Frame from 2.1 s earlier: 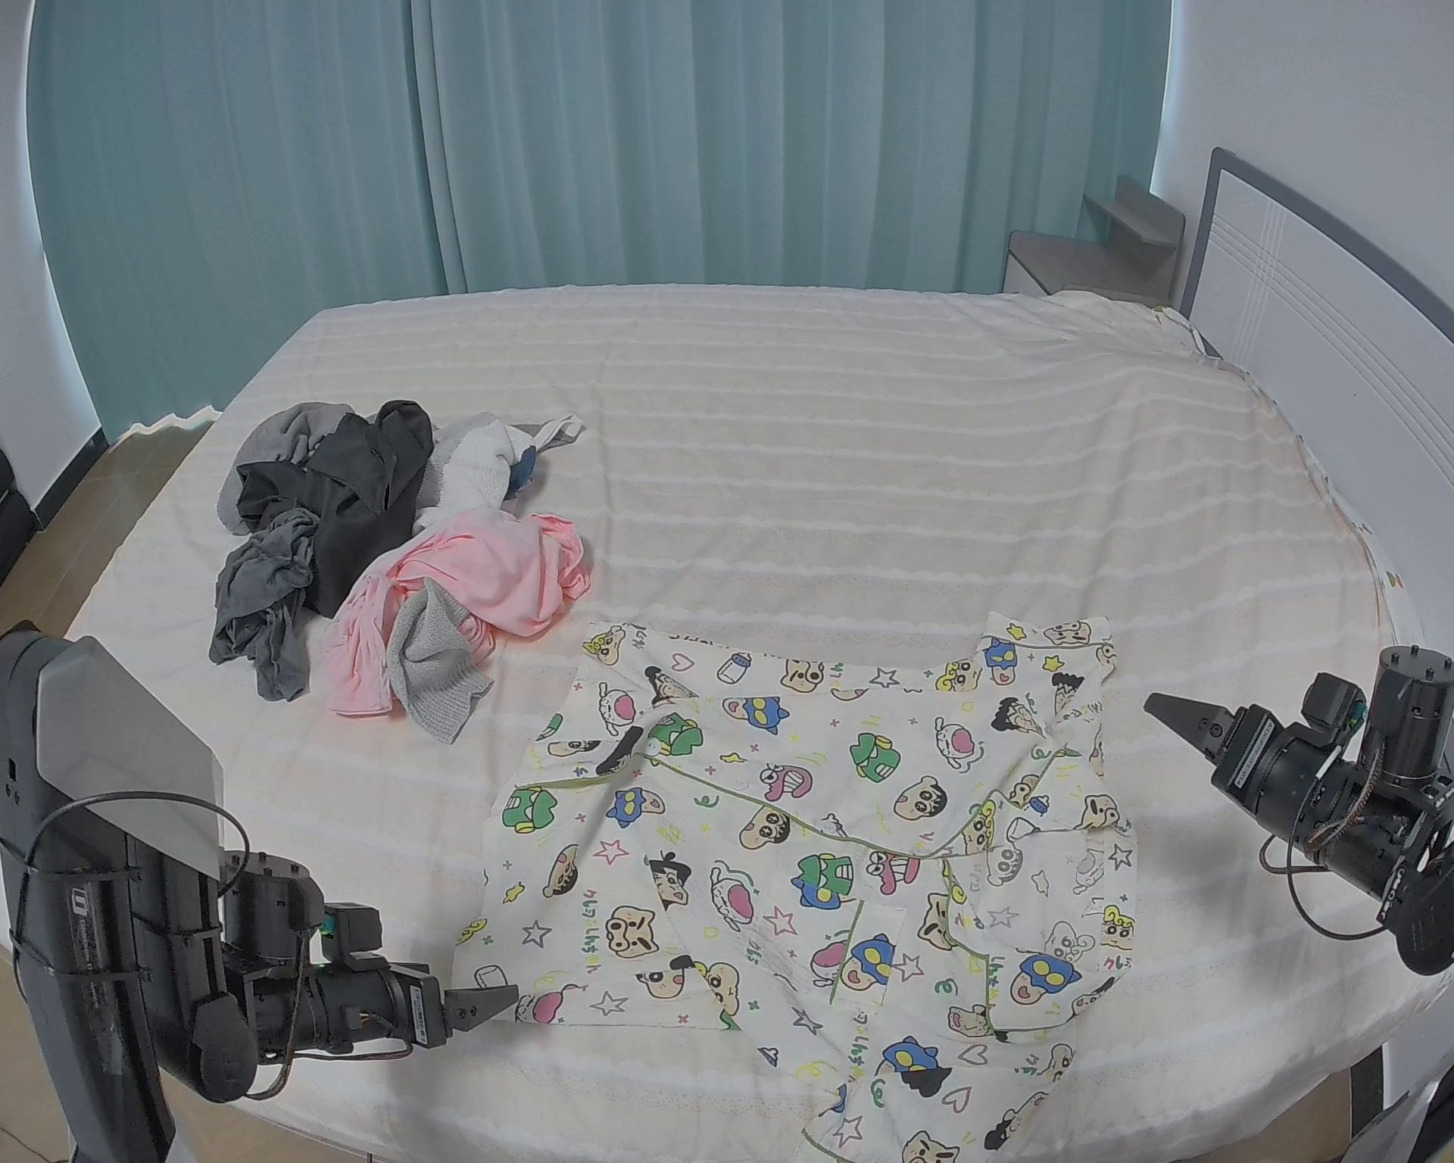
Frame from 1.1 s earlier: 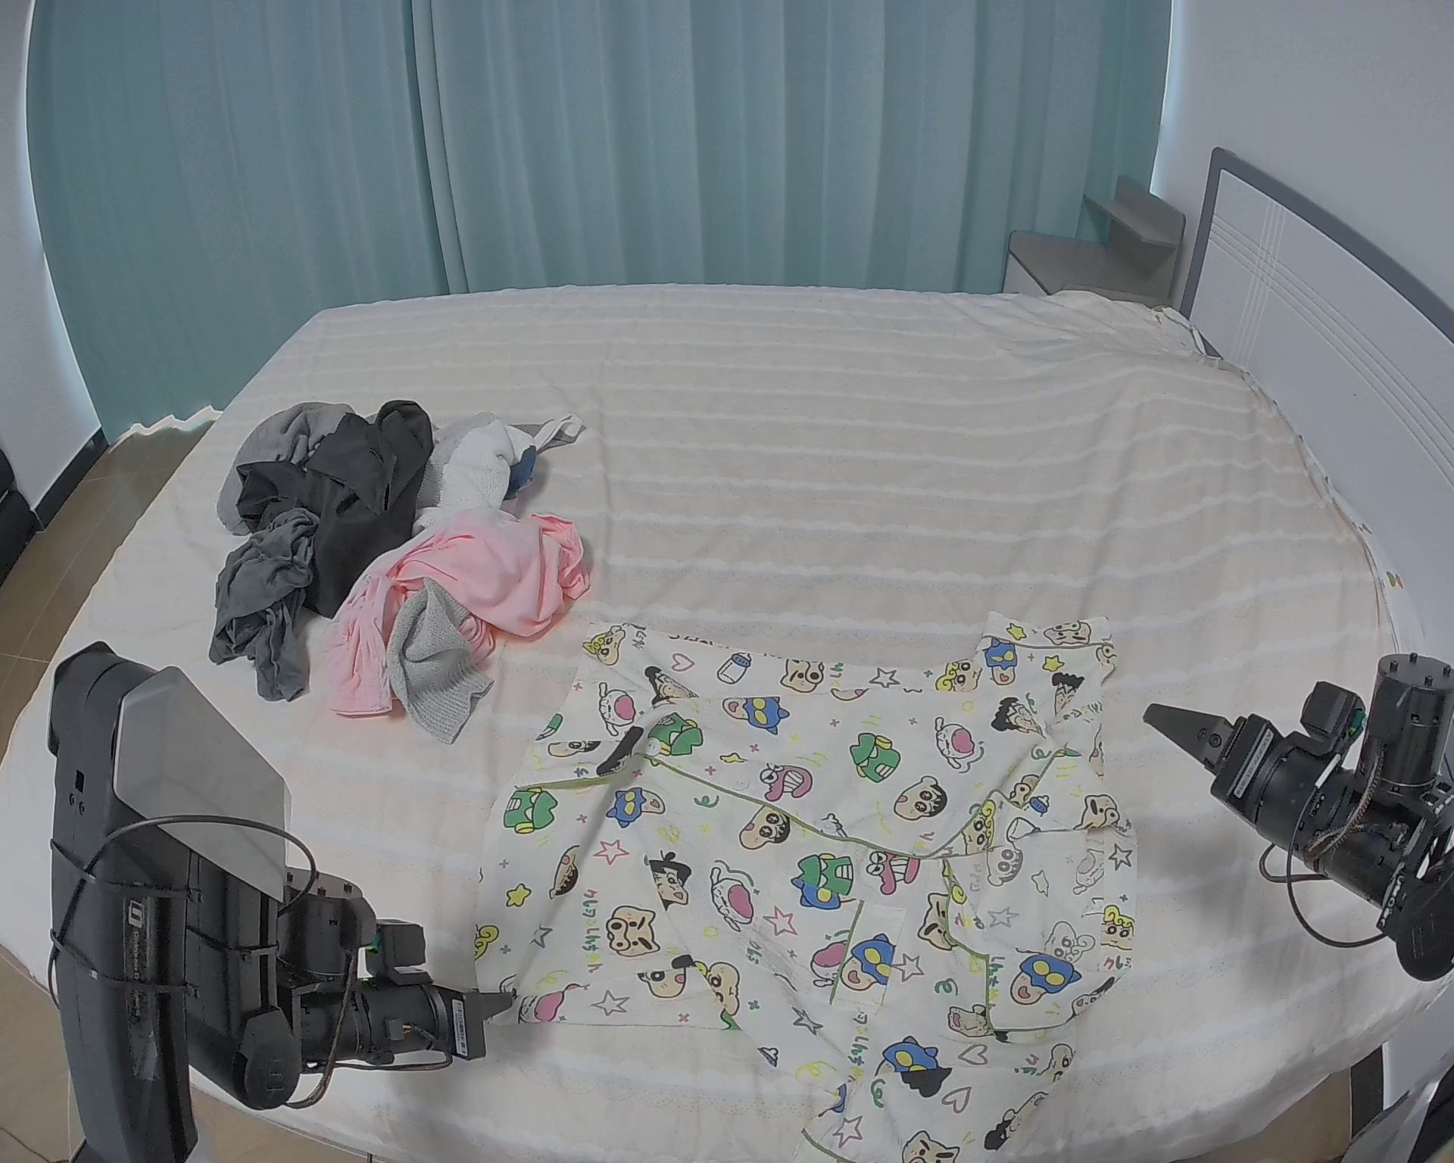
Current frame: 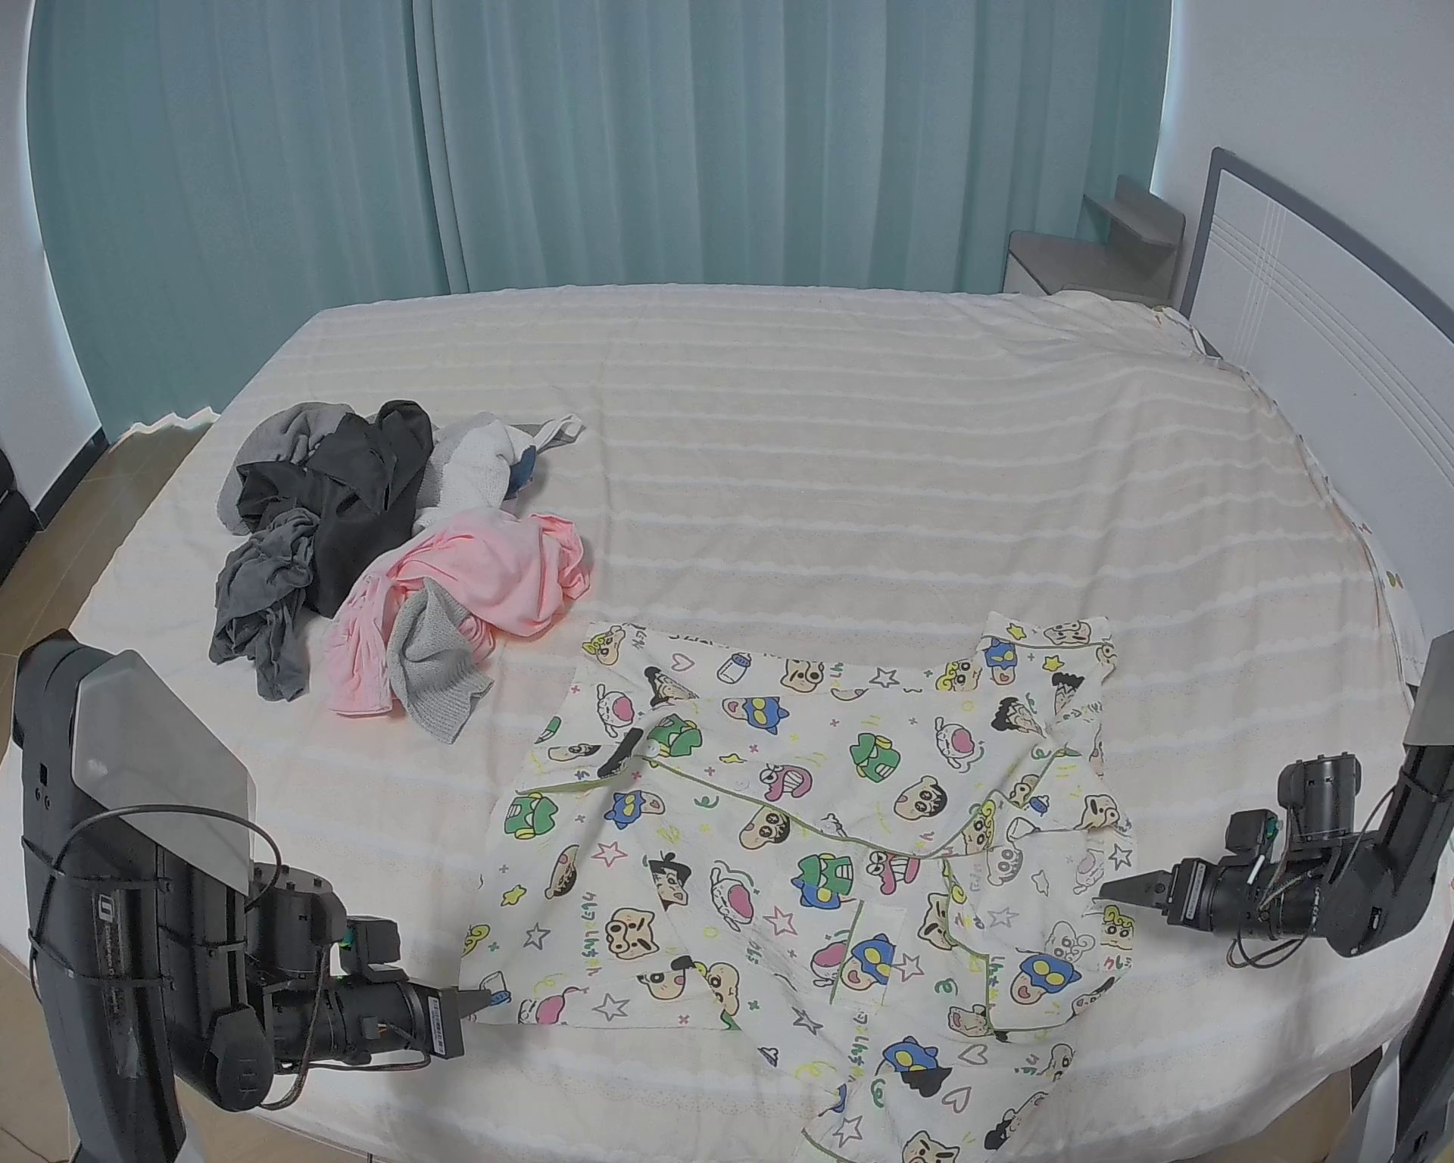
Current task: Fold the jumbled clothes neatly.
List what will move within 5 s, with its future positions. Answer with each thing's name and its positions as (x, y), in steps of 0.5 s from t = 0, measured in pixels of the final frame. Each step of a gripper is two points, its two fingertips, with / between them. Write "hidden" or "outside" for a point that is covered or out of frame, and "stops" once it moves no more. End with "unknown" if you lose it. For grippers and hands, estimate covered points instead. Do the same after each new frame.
robot's left gripper: (482, 994)/(486, 994) (483, 997)/(487, 998) (483, 999)/(487, 1000) (471, 996)/(474, 997) (449, 1016)/(452, 1017) (435, 1022)/(438, 1023) (434, 1035)/(438, 1036) (427, 977)/(430, 977) (467, 825)/(470, 825) (505, 652)/(521, 644) (524, 645)/(601, 607)
robot's right gripper: (1104, 880)/(1165, 898) (1080, 856)/(1138, 874) (1099, 862)/(1108, 864) (1128, 833)/(1131, 834) (1159, 788)/(1162, 789) (1181, 760)/(1183, 761) (1193, 756)/(1196, 758) (1174, 753)/(1230, 777) (1195, 749)/(1252, 772) (1186, 768)/(1246, 785) (1180, 784)/(1241, 797)

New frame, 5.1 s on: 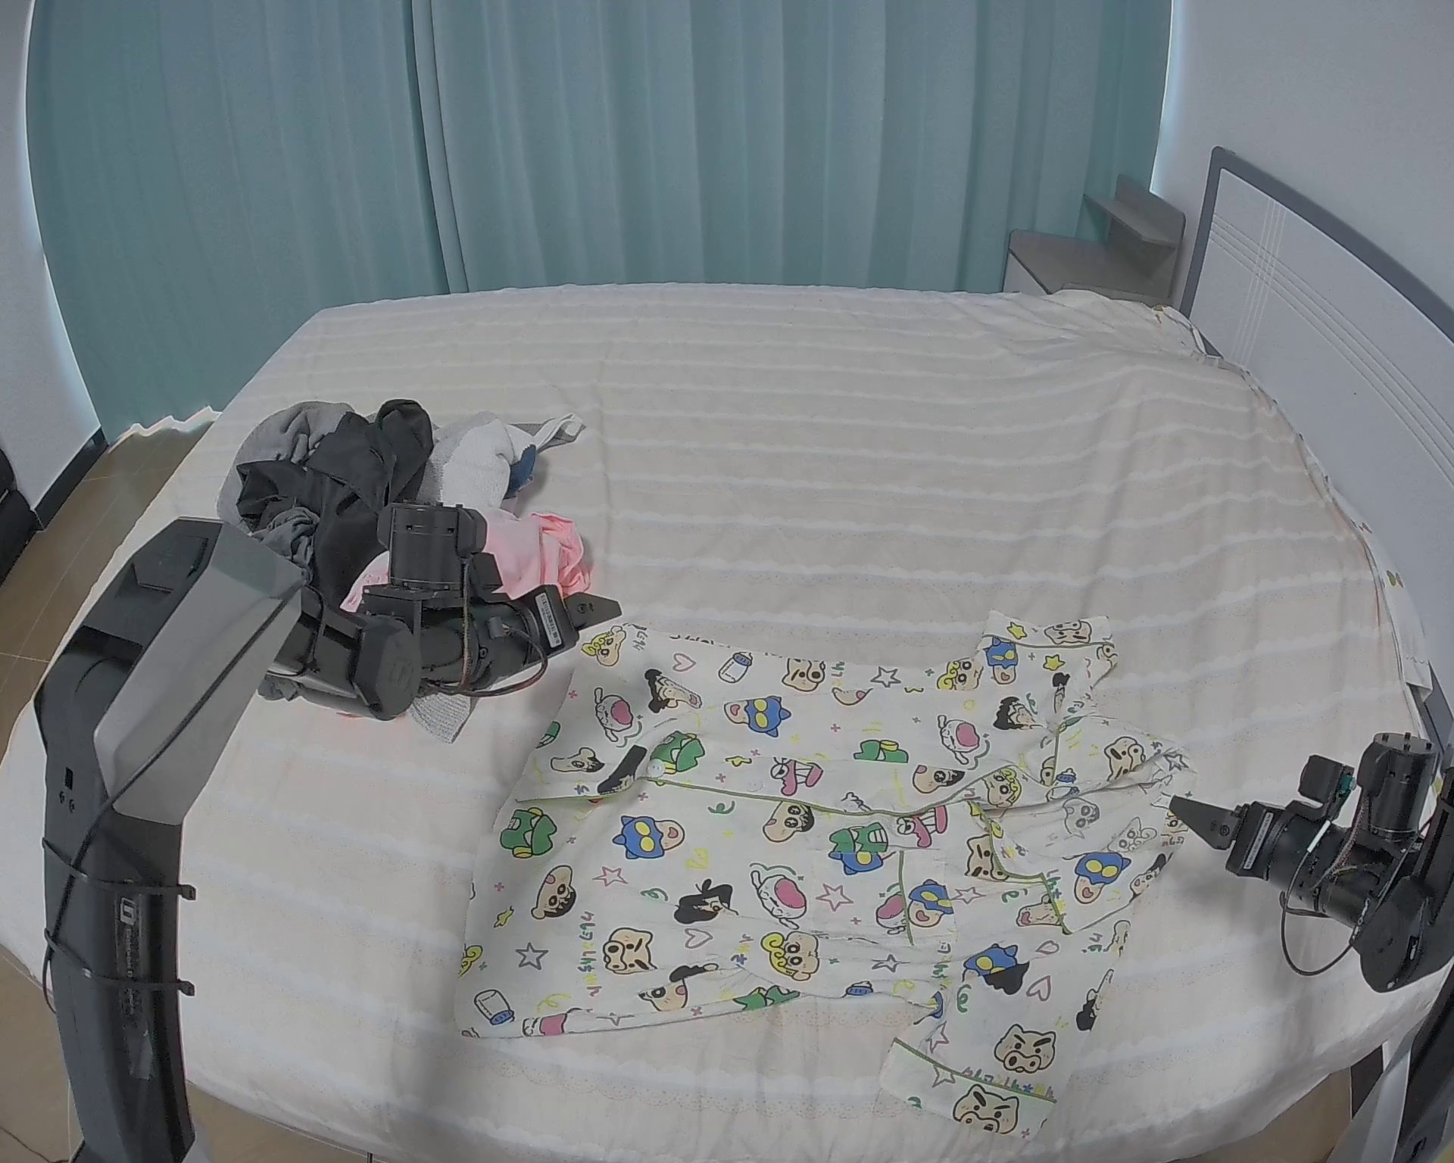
robot's left gripper: (531, 644)/(608, 606) (565, 663)/(644, 630) (575, 676)/(640, 652) (587, 665)/(591, 663) (551, 617)/(554, 615) (539, 592)/(543, 590) (506, 617)/(577, 590) (454, 610)/(533, 580) (450, 614)/(526, 580) (480, 693)/(555, 661) (497, 714)/(572, 683)

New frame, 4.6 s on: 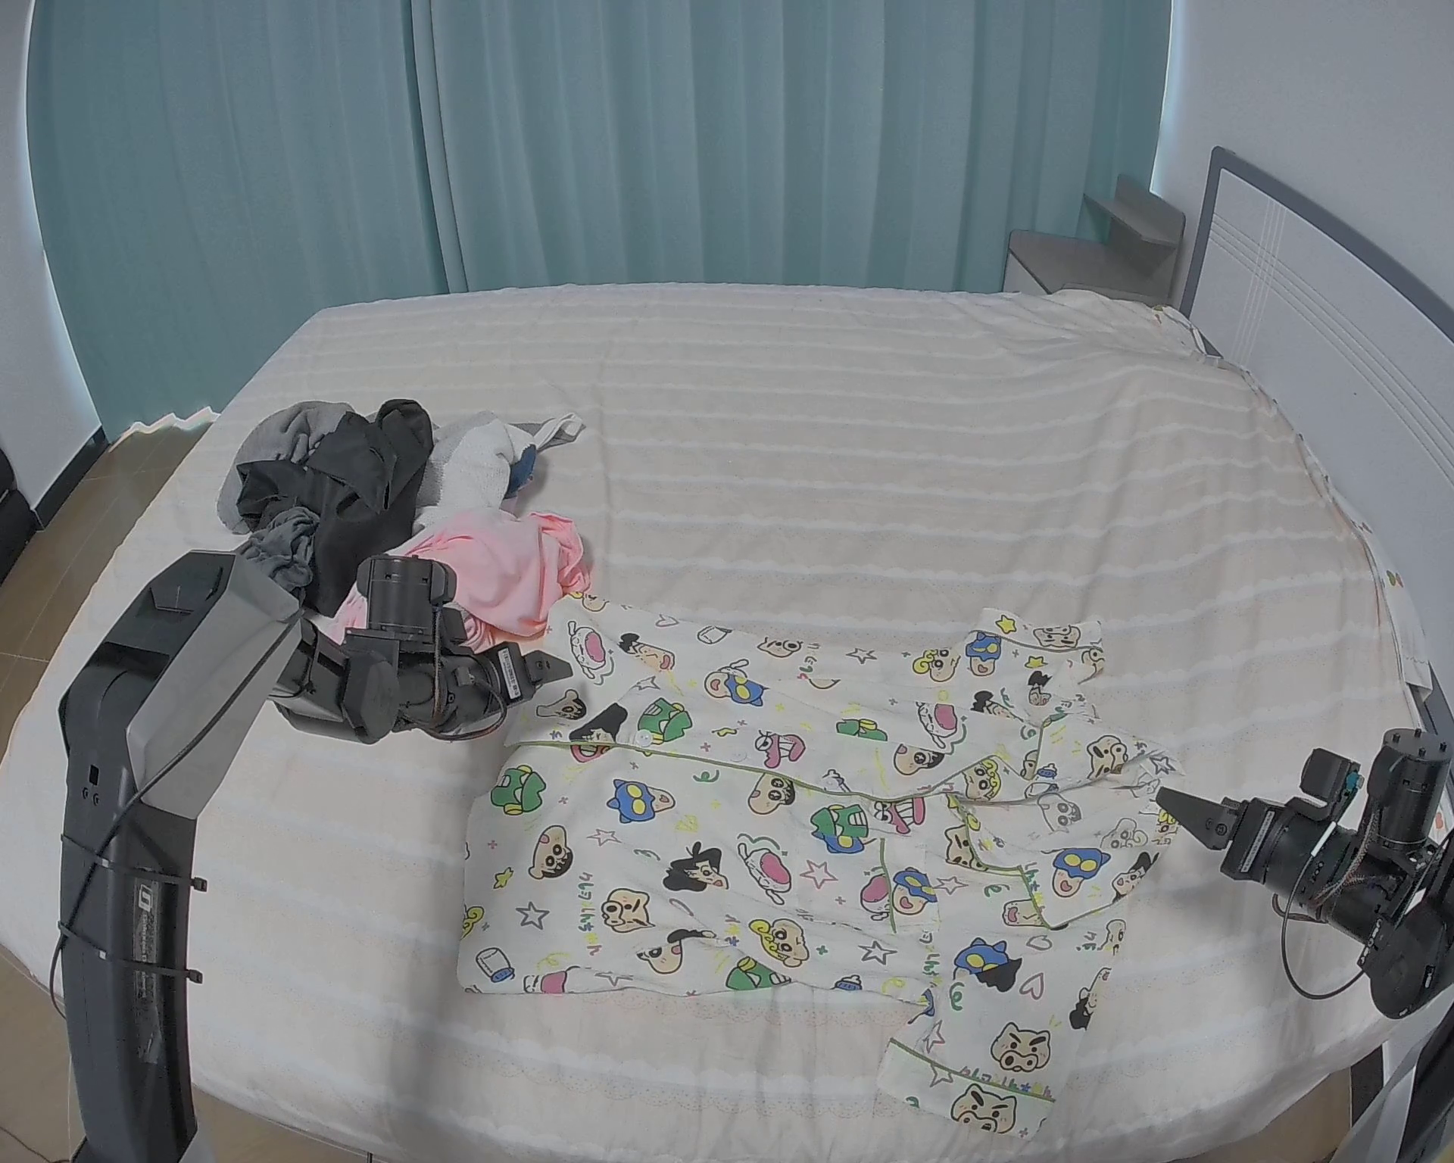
robot's left gripper: (483, 698)/(557, 666) (504, 717)/(578, 686) (538, 702)/(548, 697) (525, 666)/(528, 665) (508, 678)/(524, 671) (465, 728)/(540, 695) (460, 786)/(534, 756) (463, 803)/(535, 773) (489, 790)/(493, 788) (472, 777)/(475, 776) (462, 765)/(477, 761)

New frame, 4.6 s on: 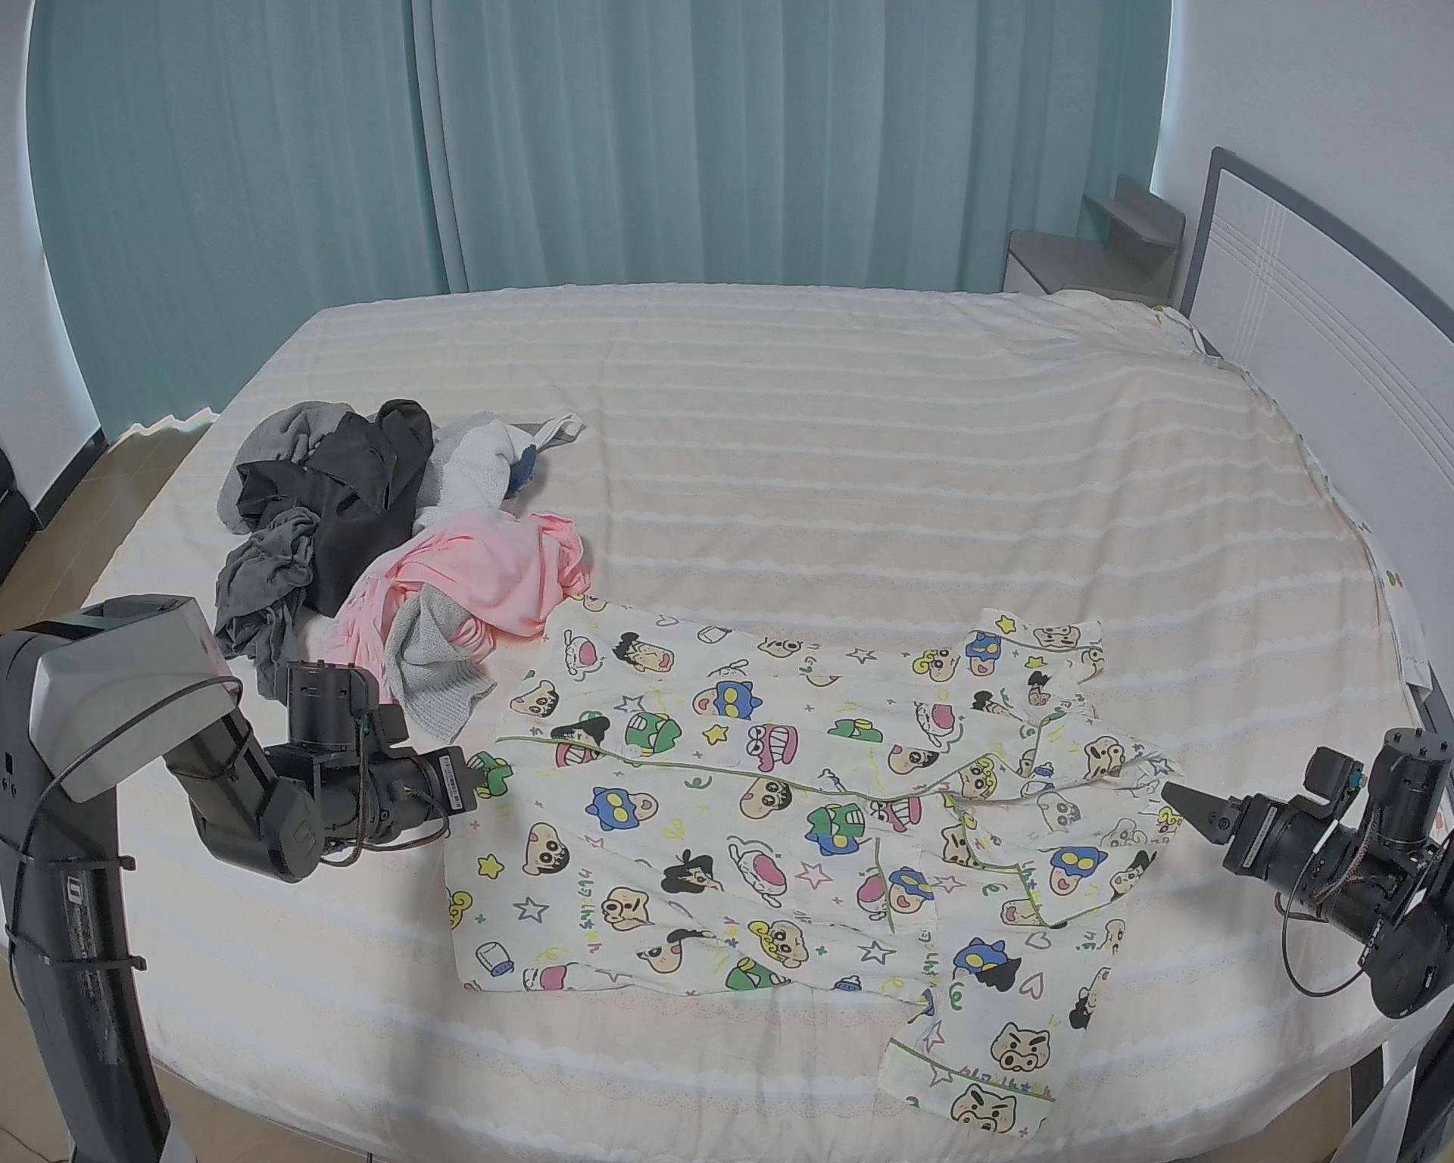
white cartoon-print pajama shirt: (811, 825) (811, 825) (811, 825) (811, 825) (812, 808) (813, 779) stops
robot's left gripper: (471, 773)/(474, 772) (448, 770)/(492, 758) (429, 769)/(509, 748) (393, 778)/(480, 754) (406, 825)/(494, 794) (446, 900)/(532, 854) (471, 950)/(555, 897) (492, 920)/(558, 871) (508, 897)/(512, 895) (489, 902)/(493, 899) (485, 903)/(489, 900)
robot's right gripper: (1171, 775)/(1232, 792) (1177, 770)/(1239, 788) (1175, 768)/(1238, 781) (1187, 774)/(1248, 790) (1205, 749)/(1258, 773) (1226, 827)/(1281, 844) (1229, 864)/(1278, 864) (1207, 866)/(1253, 867) (1152, 897)/(1203, 905) (1067, 925)/(1124, 931) (1039, 933)/(1100, 937)

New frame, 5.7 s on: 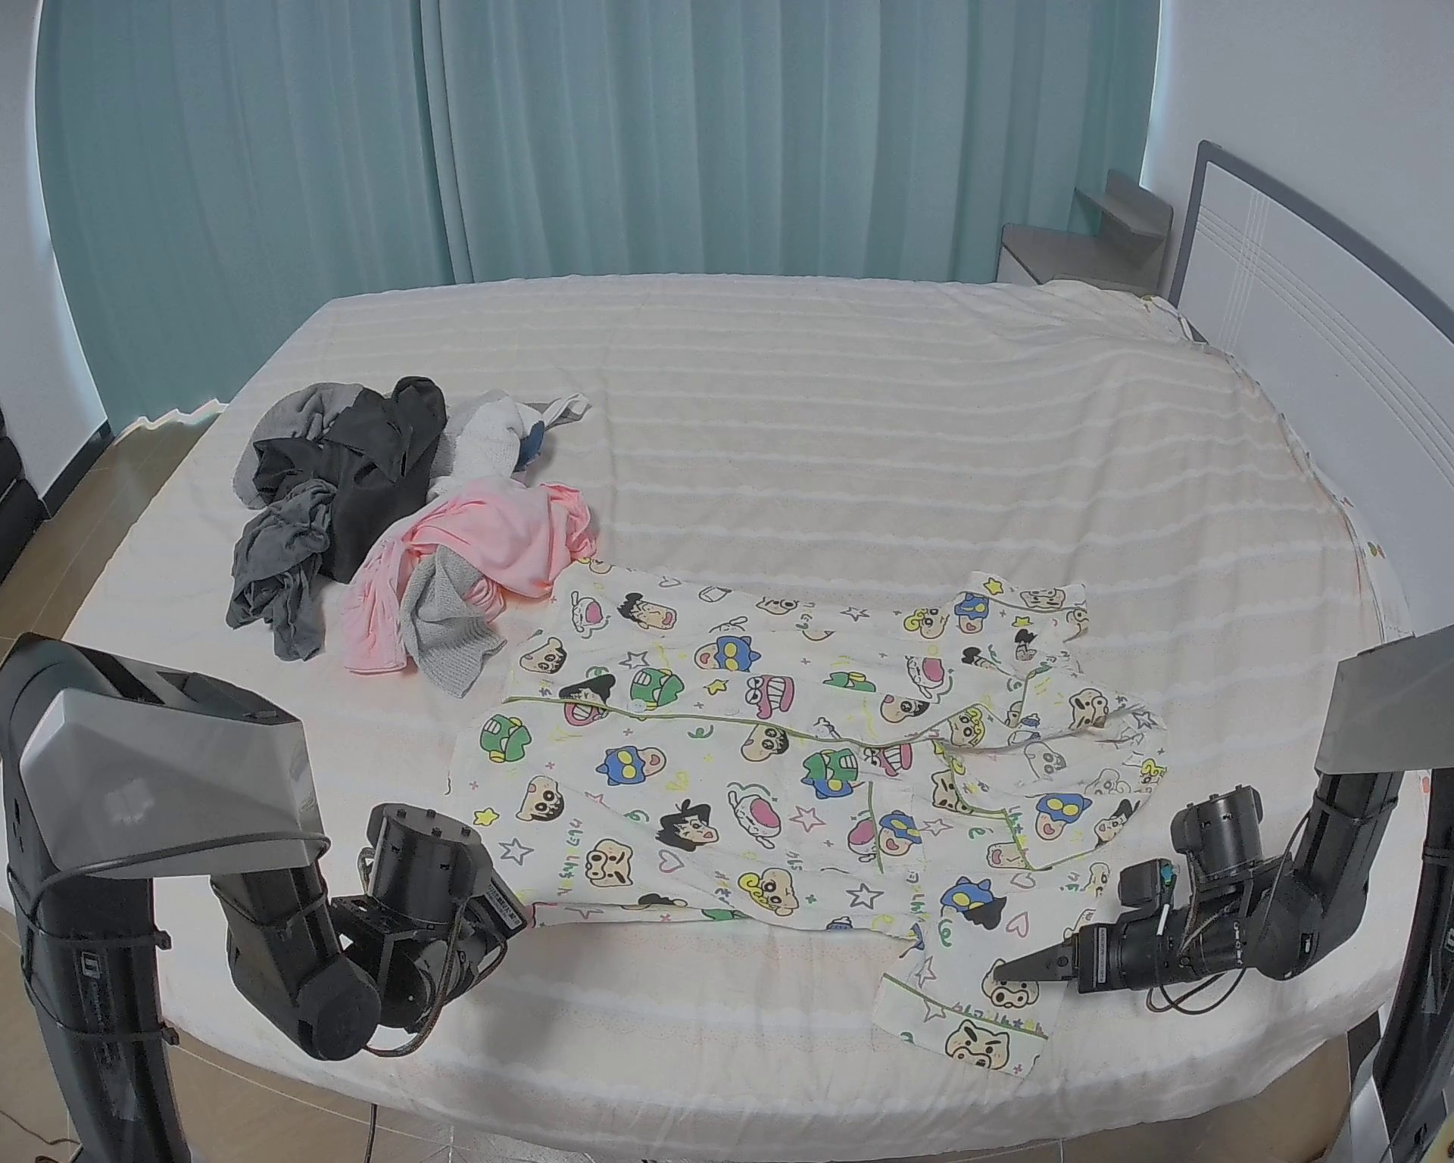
white cartoon-print pajama shirt: (809, 772) (809, 772) (806, 778) (804, 781) (804, 781) (804, 782) (805, 790) (809, 809) (807, 822) stops
robot's left gripper: (485, 902)/(488, 899) (482, 907)/(486, 905) (470, 927)/(474, 925) (462, 933)/(466, 931) (468, 923)/(472, 921) (468, 929)/(473, 927) (465, 943)/(469, 942) (451, 960)/(456, 960) (446, 984)/(450, 983) (448, 999)/(453, 998) (453, 1006)/(458, 1006)
robot's right gripper: (996, 962)/(1061, 960) (1044, 963)/(1047, 963) (1083, 978)/(1086, 978) (1079, 979)/(1089, 977) (1011, 1008)/(1075, 991) (967, 993)/(1028, 978) (1012, 1011)/(1016, 1010) (1030, 1048)/(1033, 1047) (1033, 1064)/(1036, 1063) (1041, 1087)/(1045, 1086) (1046, 1101)/(1049, 1099)

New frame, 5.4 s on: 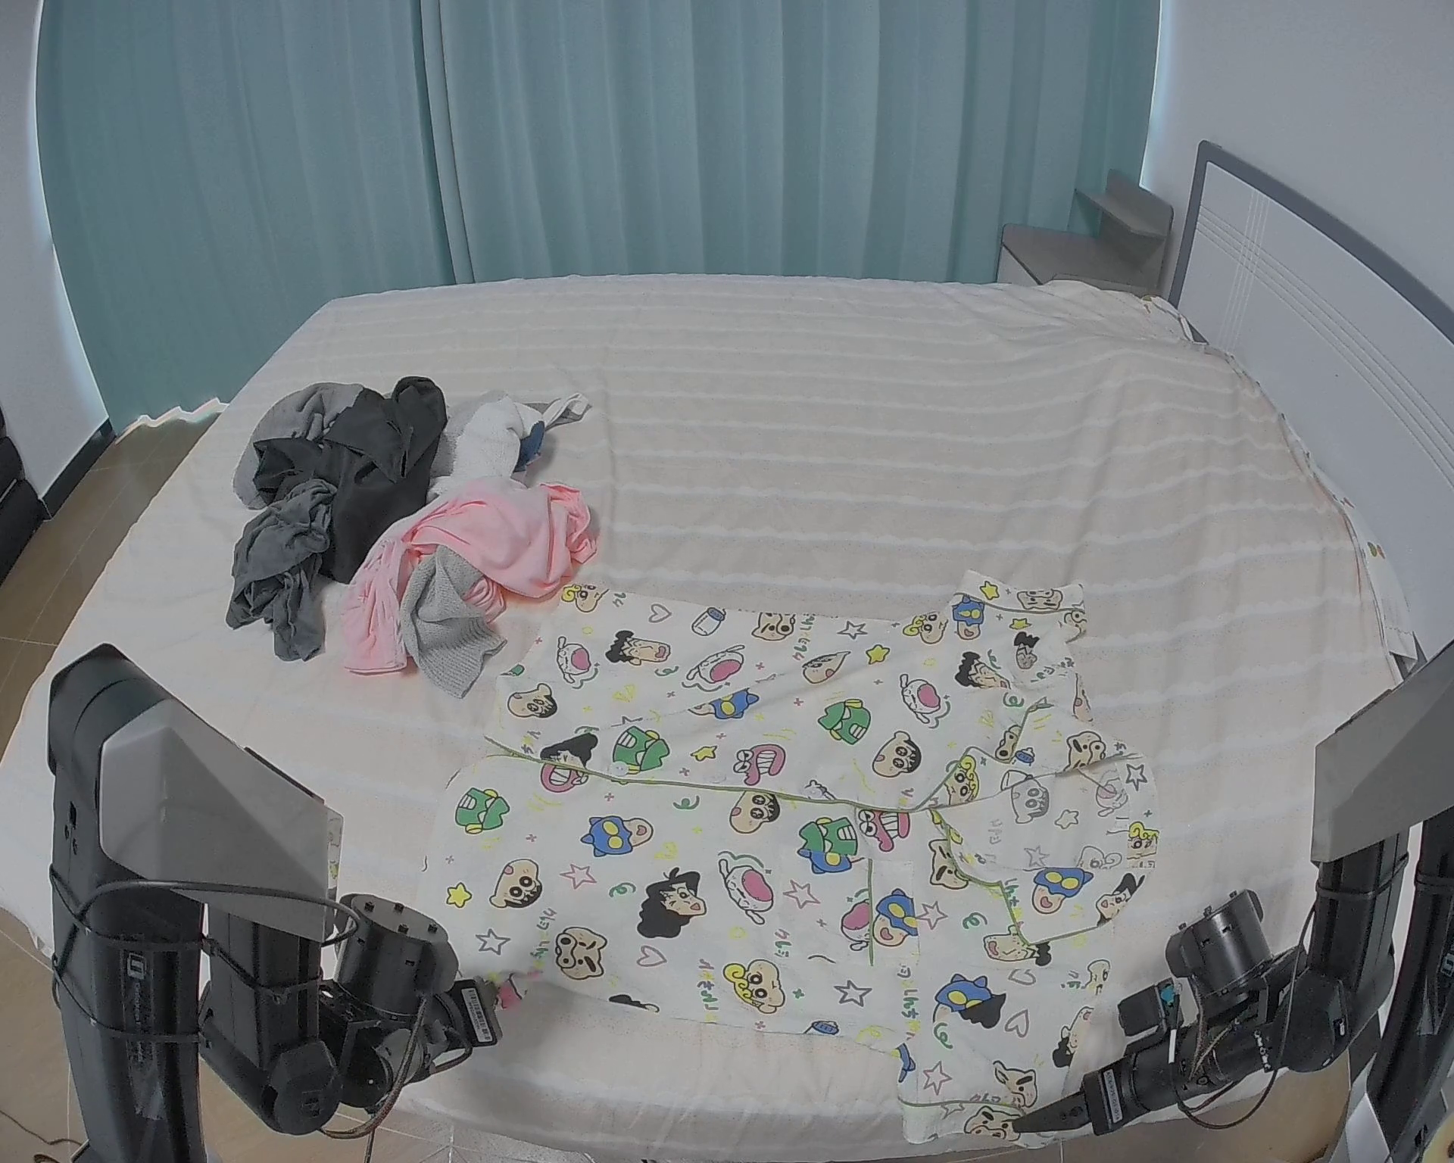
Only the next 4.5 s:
white cartoon-print pajama shirt: (807, 834) (807, 834) (807, 834) (800, 839) (788, 848) (777, 856) (777, 883) (777, 909) (777, 936) (777, 947)
robot's left gripper: (433, 995)/(484, 988) (398, 977)/(500, 964) (374, 955)/(481, 971) (365, 870)/(470, 871) (400, 831)/(503, 815) (412, 832)/(514, 815) (413, 833)/(516, 816) (412, 832)/(517, 814) (418, 832)/(524, 814) (422, 836)/(529, 821)
robot's right gripper: (1016, 1116)/(1081, 1086) (1043, 1088)/(1122, 1055) (1066, 1056)/(1144, 1023) (1072, 1043)/(1149, 1013) (1097, 998)/(1172, 983) (1097, 938)/(1169, 932) (1082, 795)/(1152, 809) (1067, 712)/(1136, 739) (1059, 654)/(1124, 698) (1045, 645)/(1110, 688)

